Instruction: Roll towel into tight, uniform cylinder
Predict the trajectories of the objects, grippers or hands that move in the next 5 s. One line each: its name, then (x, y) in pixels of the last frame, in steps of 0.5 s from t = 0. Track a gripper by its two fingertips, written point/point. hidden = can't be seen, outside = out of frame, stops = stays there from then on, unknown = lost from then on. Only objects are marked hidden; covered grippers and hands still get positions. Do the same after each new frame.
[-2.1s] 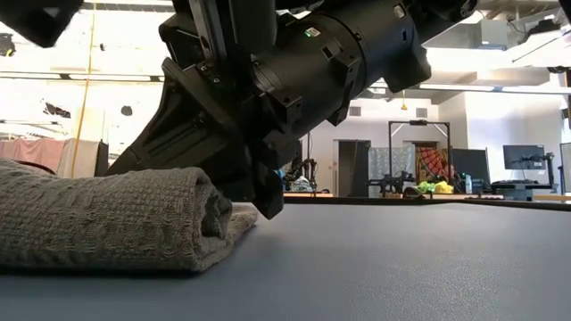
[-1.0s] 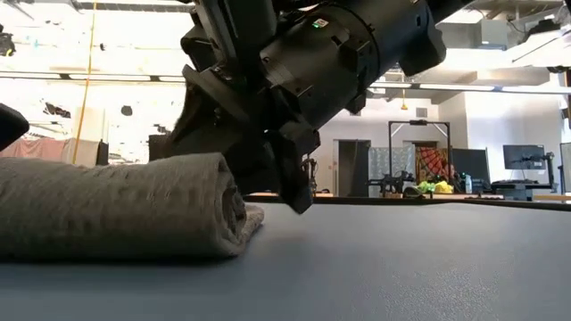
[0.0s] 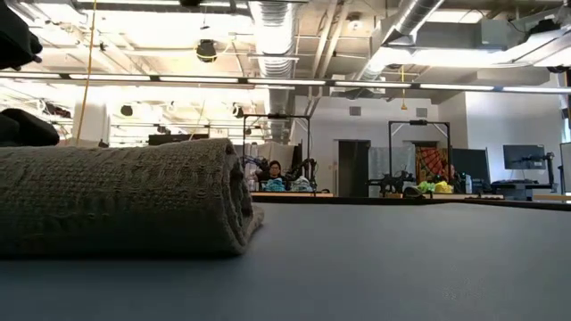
gray rolled towel: (121, 201) (122, 201) (122, 201) (119, 208) (116, 216) (112, 217) (110, 217) (99, 193) (100, 206) (98, 198) (97, 201)
right black gripper: outside outside (123, 31)/(159, 75) (110, 123)/(144, 143) (94, 237)/(125, 228) (109, 219)/(136, 225) (80, 203)/(113, 220) (29, 135)/(84, 175) (72, 170)/(112, 196) (64, 155)/(103, 181) (76, 161)/(113, 188)

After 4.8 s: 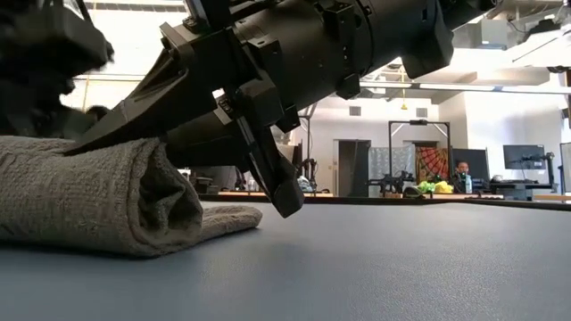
left black gripper: (3, 156)/(31, 169) outside outside outside (2, 183)/(20, 194) (2, 203)/(18, 207) outside outside outside outside outside
right black gripper: (62, 152)/(102, 179) (96, 175)/(130, 202) (118, 193)/(148, 210) (150, 194)/(171, 217) (156, 193)/(172, 215) (149, 191)/(167, 215) (146, 190)/(166, 213) (155, 140)/(172, 163) (159, 141)/(173, 157) (156, 197)/(168, 201) (168, 218)/(177, 215)

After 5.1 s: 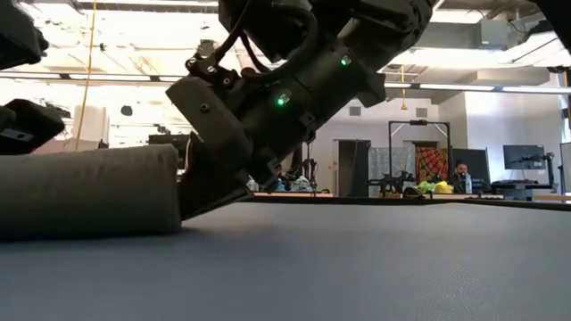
gray rolled towel: (90, 194) (88, 192) (83, 196) (79, 201) (79, 200) (84, 196) (90, 196) (93, 197) (85, 193) (79, 192) (76, 195)
right black gripper: (171, 220)/(179, 217) (203, 203)/(210, 202) (156, 203)/(165, 204) (108, 203)/(121, 206) (107, 199)/(125, 211) (131, 194)/(147, 203) (101, 85)/(111, 92) (91, 139)/(105, 143) (151, 217)/(162, 217) (175, 156)/(180, 158) (80, 113)/(91, 118)

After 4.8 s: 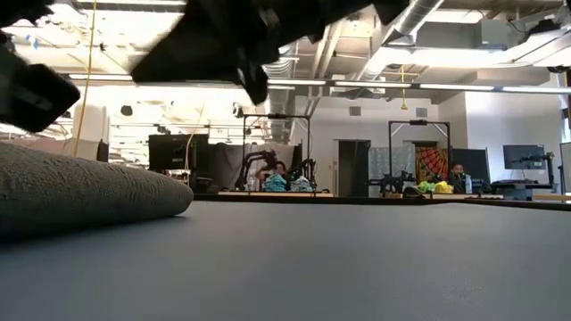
right black gripper: (130, 73)/(137, 78) (4, 172)/(22, 177) (8, 96)/(22, 108) (183, 30)/(188, 42) (331, 58)/(334, 65) (377, 119)/(381, 123) (431, 97)/(434, 100) (433, 87)/(436, 90) (435, 80)/(438, 83) (436, 87)/(438, 90) (436, 91)/(438, 95)

